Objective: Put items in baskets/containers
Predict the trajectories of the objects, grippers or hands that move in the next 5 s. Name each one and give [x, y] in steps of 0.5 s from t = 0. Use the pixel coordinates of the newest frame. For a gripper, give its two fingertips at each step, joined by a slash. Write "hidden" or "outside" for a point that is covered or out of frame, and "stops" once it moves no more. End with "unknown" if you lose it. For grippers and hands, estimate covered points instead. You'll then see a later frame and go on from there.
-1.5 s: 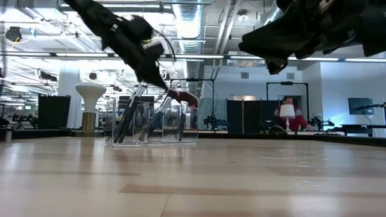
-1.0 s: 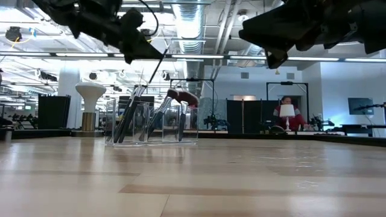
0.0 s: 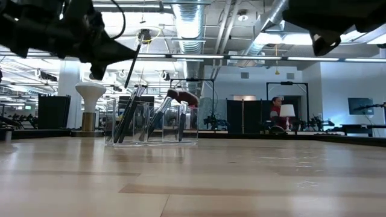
thin black makeup brush: [134, 61] [130, 74] [127, 86] [125, 102] [124, 115] stops
robot's left gripper: [136, 54]/[136, 54] [129, 70]/[129, 70] [128, 82]/[128, 81] [128, 90]/[128, 89] [128, 93]/[128, 88] [132, 73]/[131, 67] [142, 25]/[140, 18] outside outside [123, 16]/[118, 9] [115, 25]/[115, 25]
robot's right gripper: [289, 7]/[284, 15] [288, 10]/[283, 18] [289, 18]/[284, 26] [290, 21]/[285, 29] [290, 26]/[285, 33] [277, 34]/[274, 40] [251, 17]/[250, 22] [246, 27]/[246, 29] [248, 32]/[248, 33] [267, 25]/[267, 25] [296, 41]/[296, 41]

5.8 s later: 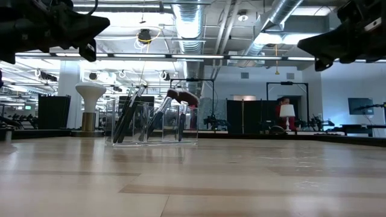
robot's left gripper: [109, 22]/[109, 22] [101, 17]/[101, 17] [94, 15]/[93, 15] [83, 21]/[83, 21] [84, 26]/[84, 26] [86, 35]/[86, 35] [88, 34]/[88, 34] [89, 28]/[88, 28] stops
robot's right gripper: [297, 43]/[297, 43] [308, 43]/[308, 43] [310, 44]/[310, 44] [309, 46]/[309, 46] stops

